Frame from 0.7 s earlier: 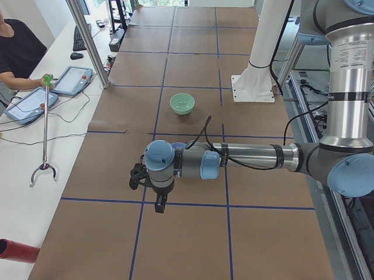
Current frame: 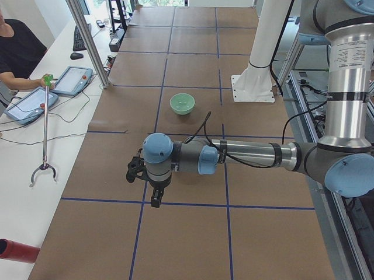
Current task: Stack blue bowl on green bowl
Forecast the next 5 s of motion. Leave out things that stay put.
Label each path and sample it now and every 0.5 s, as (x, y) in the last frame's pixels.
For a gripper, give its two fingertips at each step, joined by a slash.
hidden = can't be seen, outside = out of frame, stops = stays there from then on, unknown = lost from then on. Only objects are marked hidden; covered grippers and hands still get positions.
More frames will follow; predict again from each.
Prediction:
blue bowl: hidden hidden (178, 157) (177, 157) (177, 155) (178, 152) (177, 130) (176, 105) (177, 95) (179, 95) (181, 96)
robot gripper: (155, 207)/(157, 201) (159, 188)/(161, 182) (166, 175)/(167, 169) (177, 177)/(177, 169) (179, 172)/(179, 166) (180, 166)/(180, 163) (179, 143)/(180, 140) (179, 117)/(179, 114) (181, 105)/(180, 103) (185, 104)/(183, 102) (188, 104)/(185, 103)

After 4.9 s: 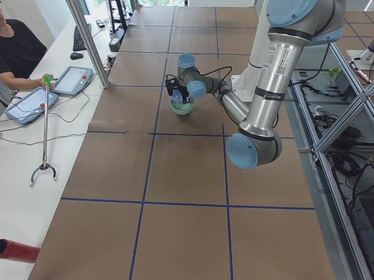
robot gripper: (188, 103)/(185, 102) (187, 106)/(185, 104) (187, 108)/(184, 107) (177, 111)/(176, 108) (167, 113)/(168, 108) (151, 142)/(153, 137) (153, 176)/(156, 170) (159, 210)/(163, 204) (162, 225)/(165, 218) stops

